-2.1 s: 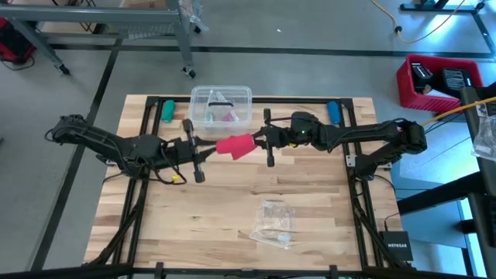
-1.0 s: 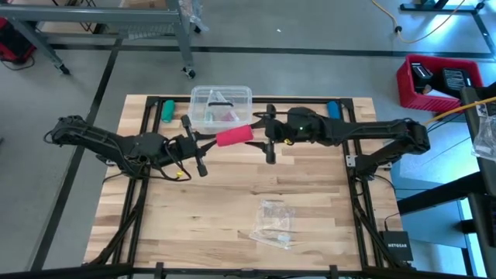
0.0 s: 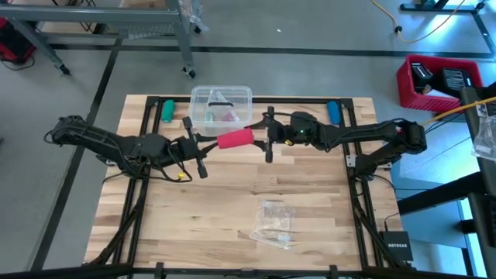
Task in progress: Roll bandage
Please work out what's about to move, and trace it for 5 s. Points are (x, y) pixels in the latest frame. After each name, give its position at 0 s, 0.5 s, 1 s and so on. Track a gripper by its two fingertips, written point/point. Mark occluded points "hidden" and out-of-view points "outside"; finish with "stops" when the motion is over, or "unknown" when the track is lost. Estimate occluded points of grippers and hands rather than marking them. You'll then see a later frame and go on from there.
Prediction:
red bandage roll: (235, 139) (234, 139) (234, 138) (233, 131) (231, 129) (235, 134) (241, 139) (243, 148) stops
robot's left gripper: (223, 138)/(224, 140) (223, 139)/(223, 140) (223, 139)/(223, 140) (218, 127)/(219, 128) (213, 116)/(214, 117) (220, 124)/(221, 125) (231, 139)/(231, 140) (231, 145)/(232, 146) (234, 150)/(234, 151) stops
robot's right gripper: (244, 139)/(244, 128) (243, 140)/(244, 128) (243, 139)/(243, 135) (242, 149)/(242, 149) (242, 163)/(242, 163) (239, 158)/(239, 158) (236, 135)/(236, 134) (239, 131)/(240, 129) (241, 136)/(244, 120) (257, 150)/(257, 132) (248, 157)/(247, 143)

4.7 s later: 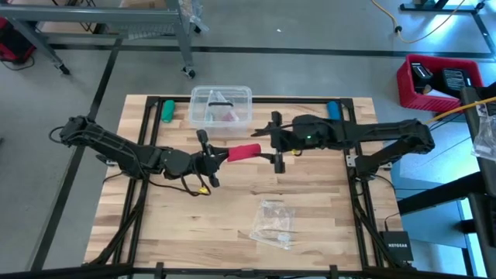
red bandage roll: (243, 152) (243, 152) (243, 151) (246, 152) (246, 153) (245, 151) (243, 149) (242, 146) (242, 145) (236, 137) (236, 135)
robot's left gripper: (233, 149)/(233, 150) (233, 149)/(233, 150) (233, 149)/(233, 150) (235, 152)/(235, 153) (236, 154)/(236, 155) (236, 154)/(236, 155) (236, 154)/(236, 155) (231, 145)/(231, 146) (231, 144)/(231, 145) (224, 137)/(225, 138) (222, 134)/(223, 135)
robot's right gripper: (251, 153)/(251, 136) (248, 154)/(247, 146) (253, 147)/(253, 146) (250, 138)/(250, 137) (251, 141)/(252, 137) (255, 141)/(256, 128) (260, 142)/(261, 129) (274, 150)/(275, 137) (252, 153)/(253, 140) (253, 143)/(253, 143) (253, 141)/(253, 139)

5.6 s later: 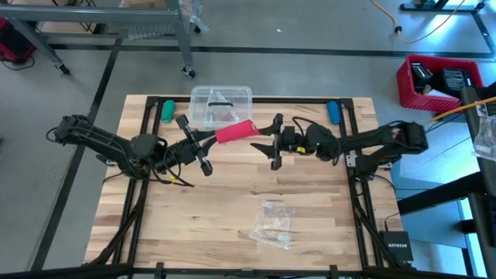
red bandage roll: (235, 132) (235, 132) (235, 132) (238, 130) (239, 130) (241, 129) (245, 137) (246, 148) (248, 159) (250, 170) (251, 174)
robot's left gripper: (222, 133)/(223, 134) (222, 133)/(223, 134) (222, 131)/(222, 132) (222, 124)/(222, 125) (223, 124)/(224, 125) (228, 123)/(228, 124) (233, 135)/(233, 136) (237, 148)/(237, 149) (245, 163)/(245, 164) (244, 174)/(244, 174) (242, 175)/(242, 176)
robot's right gripper: (251, 142)/(252, 130) (245, 137)/(245, 131) (245, 138)/(245, 138) (245, 151)/(245, 151) (246, 151)/(246, 151) (245, 148)/(245, 148) (239, 138)/(239, 138) (241, 135)/(241, 135) (244, 153)/(244, 153) (245, 168)/(245, 167) (244, 169)/(244, 169)

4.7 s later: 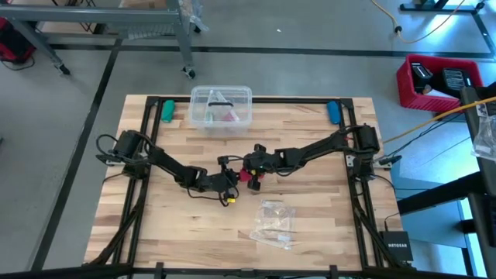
robot's right gripper: (244, 169)/(244, 169) (244, 169)/(244, 169) (245, 167)/(245, 167) (245, 167)/(245, 167) (242, 171)/(243, 166) (251, 171)/(252, 161) (260, 180)/(257, 170) (256, 179)/(253, 170) (256, 178)/(254, 169) (257, 180)/(254, 167) (260, 181)/(257, 171)

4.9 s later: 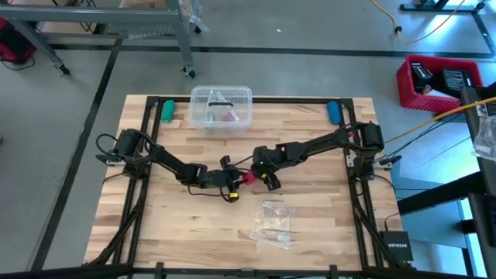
clear plastic bag: (274, 224) (274, 224) (274, 224) (274, 224) (274, 224) (274, 224) (273, 224) (271, 221) (265, 216) (260, 212) (261, 212)
robot's left gripper: (245, 175)/(247, 181) (245, 176)/(246, 182) (240, 175)/(241, 181) (236, 175)/(238, 181) (234, 190)/(235, 195) (237, 204)/(237, 211) (236, 211)/(236, 218) (237, 207)/(238, 213) (238, 206)/(239, 212) (249, 220)/(248, 227) (252, 226)/(250, 232)
robot's right gripper: (260, 180)/(256, 170) (260, 181)/(258, 173) (259, 180)/(256, 164) (270, 184)/(268, 167) (278, 203)/(277, 185) (282, 218)/(283, 199) (281, 224)/(283, 206) (272, 222)/(275, 204) (257, 209)/(261, 192) (267, 222)/(267, 202) (270, 228)/(272, 210)

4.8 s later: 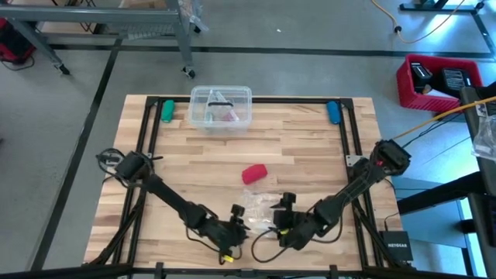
clear plastic bag: (261, 212) (262, 212) (261, 210) (261, 204) (260, 195) stops
robot's left gripper: (250, 229)/(248, 236) (251, 229)/(250, 235) (250, 223)/(248, 229) (252, 219)/(252, 219) (255, 209)/(255, 209) (253, 197)/(253, 197) (252, 196)/(252, 196) stops
robot's right gripper: (269, 227)/(271, 208) (271, 231)/(274, 212) (270, 229)/(273, 210) (271, 230)/(274, 211) (275, 229)/(276, 208) (267, 227)/(264, 206) (261, 227)/(257, 207) (257, 215)/(254, 196) (257, 213)/(254, 199) stops

